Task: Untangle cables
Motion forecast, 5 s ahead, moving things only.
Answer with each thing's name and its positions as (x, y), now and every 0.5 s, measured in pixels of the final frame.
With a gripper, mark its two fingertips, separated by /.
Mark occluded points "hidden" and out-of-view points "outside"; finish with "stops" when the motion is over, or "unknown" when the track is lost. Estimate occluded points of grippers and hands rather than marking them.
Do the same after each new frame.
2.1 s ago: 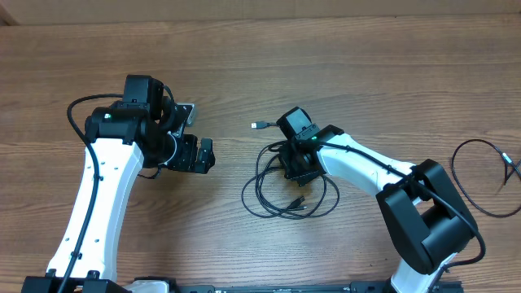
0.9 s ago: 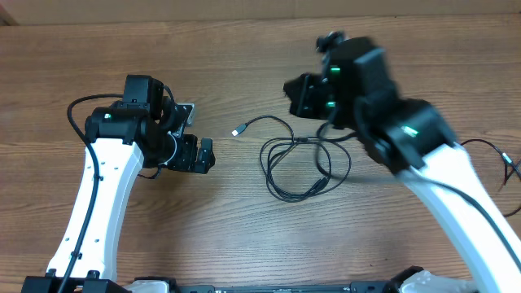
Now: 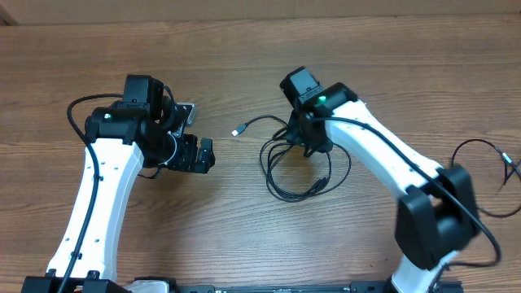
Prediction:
black cable with silver USB plug: (293, 158) (293, 158) (293, 158) (292, 155) (290, 151) (288, 146) (288, 146) (289, 146) (293, 146) stops
black cable with small black plugs: (302, 168) (302, 168) (302, 168) (303, 161) (305, 151) (306, 142) (299, 136) (304, 131) (320, 125) (333, 131) (334, 129)
robot's left gripper: (175, 159)/(213, 162) (175, 159)/(213, 161) (175, 159)/(213, 161) (175, 159)/(213, 161) (175, 159)/(213, 161) (175, 154)/(214, 157) (189, 154)/(225, 150) (223, 159)/(258, 156) (251, 161)/(289, 168) (272, 174)/(309, 177) (263, 159)/(298, 164)
robot's right gripper: (298, 138)/(313, 142) (287, 148)/(294, 150) (286, 149)/(293, 152) (294, 158)/(294, 158) (294, 109)/(294, 109) (293, 130)/(293, 130) (287, 127)/(287, 127) (282, 115)/(282, 115) (344, 96)/(344, 96) (361, 92)/(361, 92) (364, 103)/(364, 103)

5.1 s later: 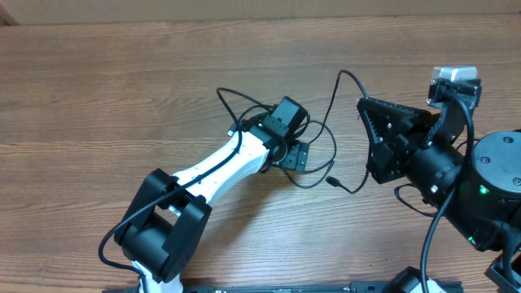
black cable with small black plugs: (334, 129) (332, 101) (330, 73) (295, 70) (255, 77) (253, 77) (253, 77) (285, 95) (326, 118) (440, 99) (470, 84)
robot's left gripper: (266, 151)/(300, 158) (301, 140)/(301, 140) (270, 93)/(270, 93) (241, 104)/(241, 104) (242, 102)/(242, 102) (255, 106)/(255, 106) (258, 109)/(258, 109) (252, 117)/(264, 100) (187, 152)/(225, 129) (171, 150)/(211, 127) (171, 150)/(210, 127)
robot's right gripper: (364, 103)/(364, 103) (364, 104)/(364, 104) (383, 129)/(383, 129) (307, 129)/(307, 129) (269, 134)/(269, 134) (263, 128)/(263, 128) (260, 126)/(263, 123) (263, 126)/(263, 126) (334, 129)/(334, 129) (444, 122)/(444, 122) outside

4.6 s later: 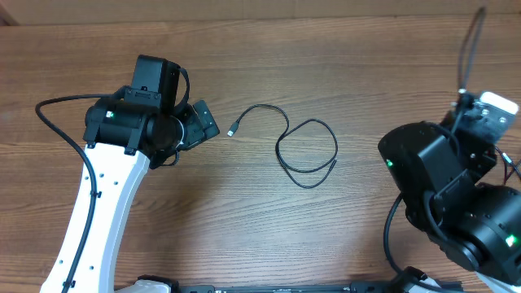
black cable with silver USB plug: (295, 146) (295, 146) (295, 146) (295, 146) (295, 146) (294, 146) (293, 147) (292, 147) (292, 151) (293, 155) (292, 160)
black cable with small black plugs: (461, 94) (472, 81) (478, 86) stops
robot's right gripper: (457, 119)/(457, 119) outside (503, 54)/outside (463, 48)/(497, 71) (364, 96)/(396, 117) (265, 154)/(297, 146) (268, 160)/(291, 151) (277, 161)/(284, 161) (277, 163)/(277, 163) (277, 163)/(277, 163) (272, 167)/(272, 167)

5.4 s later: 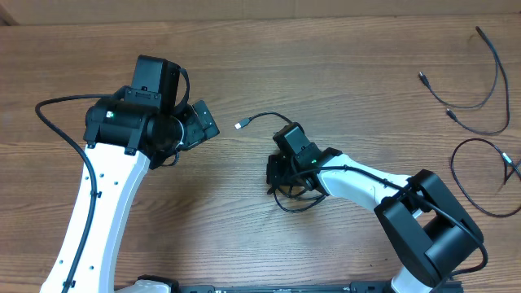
black cable with silver USB plug: (291, 164) (301, 165) (313, 164) (338, 150) (367, 122) (382, 109) stops
robot's right gripper: (272, 173)/(272, 173) (285, 170)/(285, 170) (291, 171)/(291, 171) (316, 153)/(316, 153) (350, 117)/(350, 117) (353, 104)/(369, 112) (335, 97)/(362, 112) (346, 126)/(373, 144) (343, 149)/(370, 168) (342, 150)/(369, 170) (342, 152)/(370, 172)

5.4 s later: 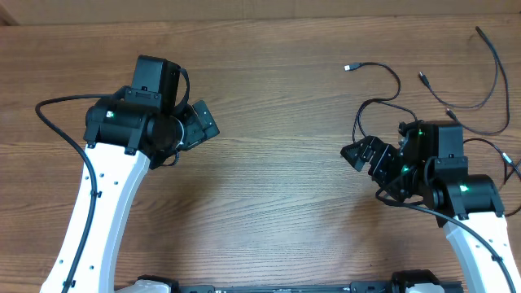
robot's right gripper: (345, 153)/(373, 174) (350, 160)/(384, 177) (356, 163)/(391, 175) (355, 162)/(388, 171) (384, 156)/(415, 165) (391, 158)/(420, 160) (390, 157)/(418, 165) (404, 153)/(432, 162) (396, 157)/(430, 167) (389, 161)/(433, 164) (388, 161)/(433, 163)

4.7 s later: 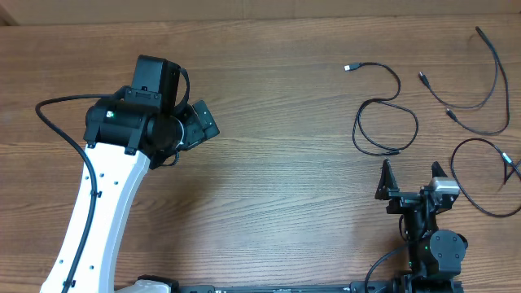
robot's left gripper: (170, 150)/(210, 127) (170, 150)/(210, 127) (170, 150)/(210, 127) (163, 149)/(204, 126) (119, 196)/(158, 167) (138, 191)/(170, 177) (140, 174)/(179, 170) (132, 173)/(176, 171) stops

